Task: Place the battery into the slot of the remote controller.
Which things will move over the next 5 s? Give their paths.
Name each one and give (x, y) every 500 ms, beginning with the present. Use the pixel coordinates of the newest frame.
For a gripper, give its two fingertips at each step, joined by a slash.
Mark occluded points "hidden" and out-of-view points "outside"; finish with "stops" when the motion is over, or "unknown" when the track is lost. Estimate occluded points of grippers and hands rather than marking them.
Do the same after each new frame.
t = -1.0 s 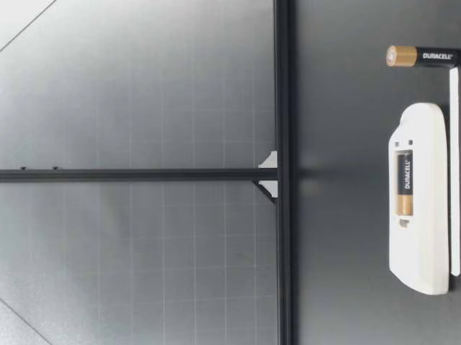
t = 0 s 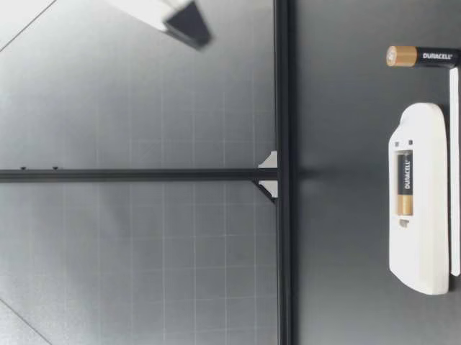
black and copper Duracell battery: (424, 57) (424, 57) (424, 57) (424, 57) (424, 57) (409, 65) (338, 109) (352, 144) (375, 162) (391, 166) (400, 169)
right gripper: (208, 42)/(202, 47) (286, 62)/(277, 70) (370, 52)/(348, 66) (397, 52)/(376, 65) (410, 56)/(392, 68) (398, 64)/(383, 73) (326, 105)/(315, 109) (341, 136)/(330, 139) (364, 154)/(352, 157) (383, 157)/(370, 161) (394, 157)/(381, 161)
left gripper: outside outside outside outside outside outside (247, 298)/(240, 295) (334, 269)/(326, 265) (392, 254)/(385, 249) (404, 253)/(396, 247) (404, 253)/(396, 247)

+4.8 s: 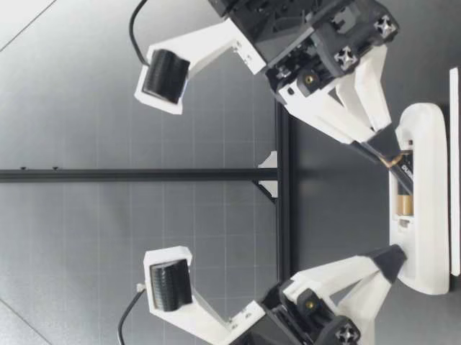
black and copper Duracell battery: (399, 167) (401, 171) (404, 174) (406, 177) (406, 177) (406, 177) (406, 178) (409, 182) stops
right gripper: (396, 157)/(383, 161) (390, 156)/(378, 161) (384, 155)/(373, 160) (372, 147)/(366, 150) (347, 119)/(357, 112) (368, 130)/(376, 124) (379, 144)/(387, 137) (399, 153)/(407, 147) (366, 132)/(372, 127) (321, 103)/(325, 98) (317, 95)/(322, 89)
left gripper: (404, 253)/(396, 247) (404, 253)/(396, 247) (404, 253)/(396, 247) (404, 253)/(396, 247) (404, 253)/(396, 247) (404, 253)/(396, 247) (404, 253)/(396, 247) (404, 253)/(396, 247) (382, 214)/(375, 209) (354, 166)/(348, 161) (381, 165)/(375, 160)

